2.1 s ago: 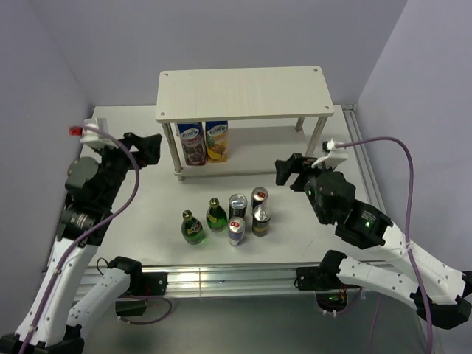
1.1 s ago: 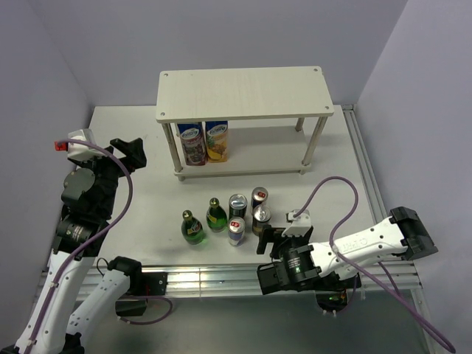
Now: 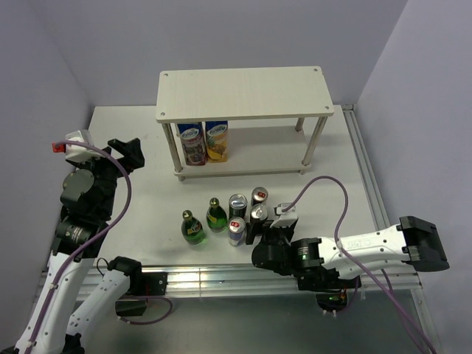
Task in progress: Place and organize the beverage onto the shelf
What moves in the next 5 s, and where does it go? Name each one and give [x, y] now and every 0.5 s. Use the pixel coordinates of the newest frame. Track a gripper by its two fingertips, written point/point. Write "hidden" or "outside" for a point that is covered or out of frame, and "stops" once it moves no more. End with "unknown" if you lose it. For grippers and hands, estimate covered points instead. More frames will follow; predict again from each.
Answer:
black can with yellow band: [258, 220] [263, 216] [267, 213] [282, 169] [309, 105] hidden hidden hidden [305, 72] stops
robot's right gripper: [248, 223]/[273, 221] [251, 210]/[269, 211] [254, 210]/[272, 210] [268, 162]/[290, 163] [297, 81]/[322, 85] [294, 60]/[316, 62] [299, 58]/[320, 62] [293, 65]/[324, 72] [293, 70]/[325, 76] [245, 153]/[273, 148] [232, 202]/[256, 195]

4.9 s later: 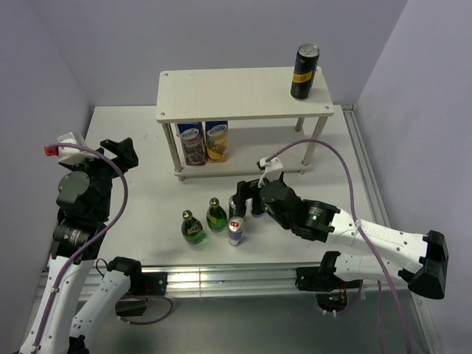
black can with yellow band: [237, 209] [237, 209] [237, 209] [237, 209] [238, 201] [239, 190] [257, 113] [277, 83] [282, 78] stops
robot's right gripper: [233, 197]/[258, 190] [228, 204]/[252, 197] [224, 208]/[248, 202] [225, 209]/[249, 203] [228, 204]/[245, 200] [231, 195]/[249, 190] [250, 101]/[273, 101] [267, 70]/[290, 70] [272, 66]/[294, 67] [265, 68]/[293, 69] [261, 78]/[289, 79]

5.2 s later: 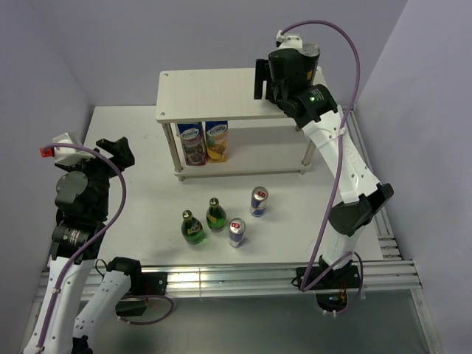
blue and silver Red Bull can: [259, 201] [259, 201] [259, 201] [258, 201] [257, 199] [258, 192] [279, 164] hidden hidden hidden [294, 147]
robot's right gripper: [261, 87]/[288, 87] [264, 104]/[292, 104] [259, 187]/[284, 185] [248, 210]/[270, 209] [247, 200]/[263, 201] [250, 196]/[264, 197] [268, 163]/[283, 166] [288, 151]/[301, 156] [289, 146]/[302, 152] [282, 143]/[305, 152] [279, 146]/[303, 154]

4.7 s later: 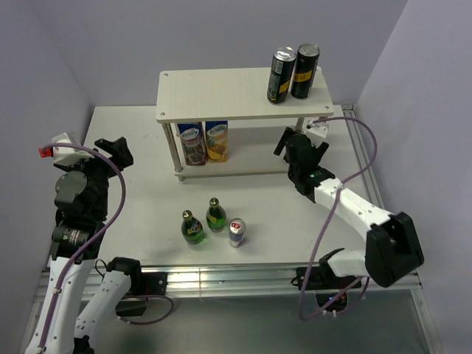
blue and silver Red Bull can: [237, 232] [237, 232] [237, 232] [237, 231] [239, 226] [251, 199] hidden hidden hidden hidden [274, 148]
robot's right gripper: [284, 143]/[307, 152] [251, 182]/[276, 180] [236, 244]/[258, 229] [225, 249]/[248, 235] [227, 232]/[243, 226] [233, 198]/[249, 196] [260, 161]/[276, 163] [269, 145]/[283, 148] [267, 145]/[281, 148] [262, 144]/[285, 149] [250, 160]/[275, 165]

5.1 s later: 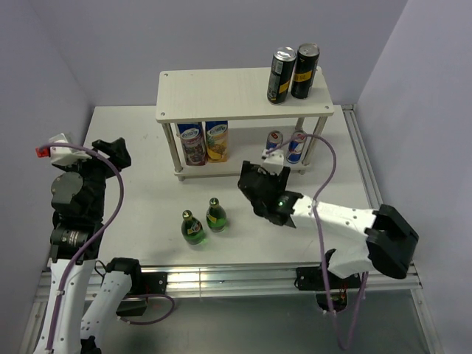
green glass bottle: [192, 229] [192, 229] [192, 229] [192, 229] [192, 229] [192, 229] [189, 228] [189, 225] [190, 225] [187, 224] [180, 206]
green glass bottle: [216, 216] [216, 216] [216, 216] [216, 216] [216, 216] [215, 215] [216, 213] [216, 209] [222, 208] [233, 210] [236, 210]
robot's left gripper: [96, 148]/[122, 138] [165, 179]/[191, 178] [165, 215]/[190, 212] [181, 235]/[208, 235] [174, 238]/[200, 234] [175, 232]/[201, 226] [174, 232]/[199, 226] [178, 226]/[198, 222] [176, 229]/[196, 226] [176, 231]/[197, 229] [180, 214]/[201, 209]
robot's right gripper: [248, 172]/[274, 176] [247, 227]/[275, 223] [246, 241]/[269, 231] [235, 235]/[258, 224] [217, 232]/[239, 220] [209, 228]/[231, 216] [206, 219]/[227, 209] [204, 213]/[222, 206] [213, 214]/[232, 208] [223, 217]/[242, 212] [227, 217]/[246, 212]

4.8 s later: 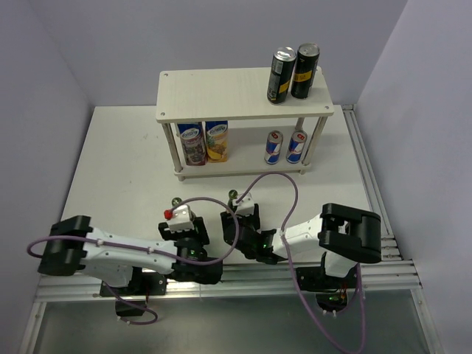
green glass bottle: [182, 220] [177, 179] [176, 128] [175, 86] [175, 73] stops
green glass bottle: [235, 210] [238, 211] [242, 212] [246, 212] [247, 212] [249, 212] [245, 187] [232, 141] [210, 78] [210, 75] [212, 74]
robot's left gripper: [177, 224]/[199, 221] [169, 187]/[193, 183] [170, 132]/[196, 131] [163, 85]/[188, 83] [167, 84]/[191, 83] [164, 86]/[195, 83] [146, 100]/[178, 93] [127, 123]/[160, 118] [122, 131]/[153, 125] [118, 132]/[149, 124] [118, 132]/[149, 125]
robot's right gripper: [225, 217]/[245, 212] [228, 218]/[247, 213] [233, 218]/[252, 213] [236, 220]/[256, 215] [237, 219]/[256, 214] [238, 219]/[258, 214] [233, 207]/[254, 202] [210, 147]/[237, 141] [197, 88]/[223, 83] stops

